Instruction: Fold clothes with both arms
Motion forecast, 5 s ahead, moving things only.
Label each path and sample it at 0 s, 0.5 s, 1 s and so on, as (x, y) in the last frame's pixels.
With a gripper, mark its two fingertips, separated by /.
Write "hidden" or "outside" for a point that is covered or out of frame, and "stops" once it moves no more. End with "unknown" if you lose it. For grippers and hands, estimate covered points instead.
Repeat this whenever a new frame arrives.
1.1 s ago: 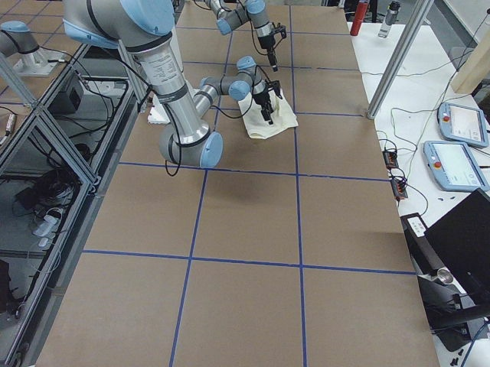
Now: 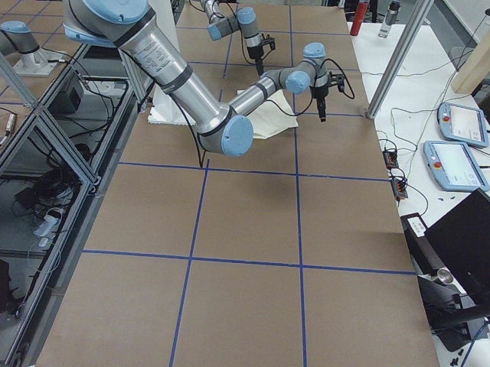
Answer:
robot's left gripper: (264, 74)/(265, 81) (254, 75)/(254, 82) (270, 46)/(266, 54) (287, 10)/(281, 19) outside outside outside outside outside stops
robot's right gripper: (321, 108)/(323, 121) (328, 122)/(333, 136) (332, 167)/(342, 185) (315, 207)/(324, 230) (282, 236)/(286, 262) (264, 244)/(265, 271) (254, 244)/(254, 271) (255, 239)/(256, 266) (254, 237)/(254, 264) stops

